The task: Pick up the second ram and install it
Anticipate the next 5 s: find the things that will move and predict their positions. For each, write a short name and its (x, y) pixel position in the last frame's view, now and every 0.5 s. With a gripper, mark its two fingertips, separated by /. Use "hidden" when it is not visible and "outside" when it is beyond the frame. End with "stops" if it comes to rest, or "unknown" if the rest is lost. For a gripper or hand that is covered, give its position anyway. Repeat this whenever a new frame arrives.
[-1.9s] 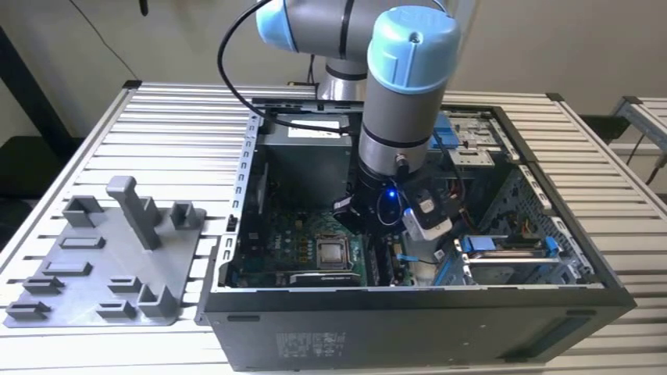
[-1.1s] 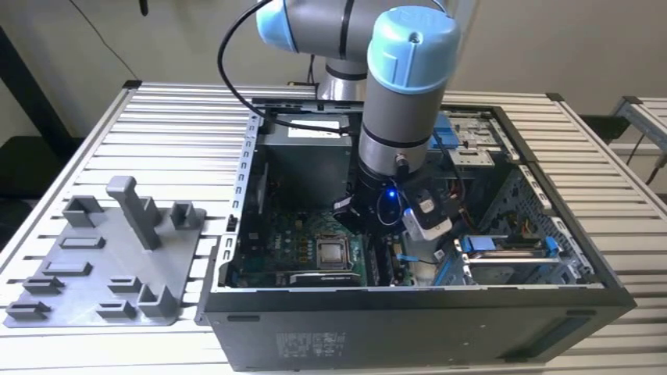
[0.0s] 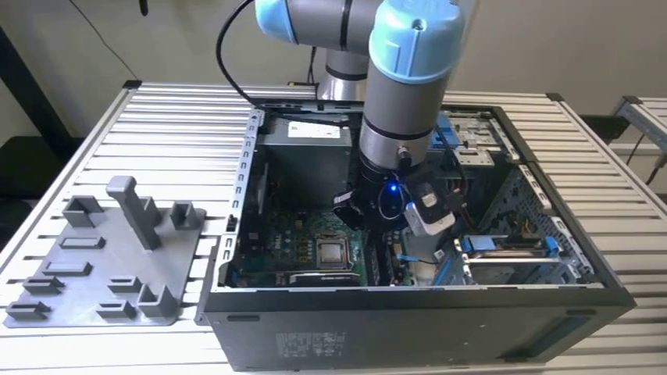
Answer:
gripper: (378, 242)/(370, 242) (380, 233)/(372, 233) (382, 226)/(374, 226) stops

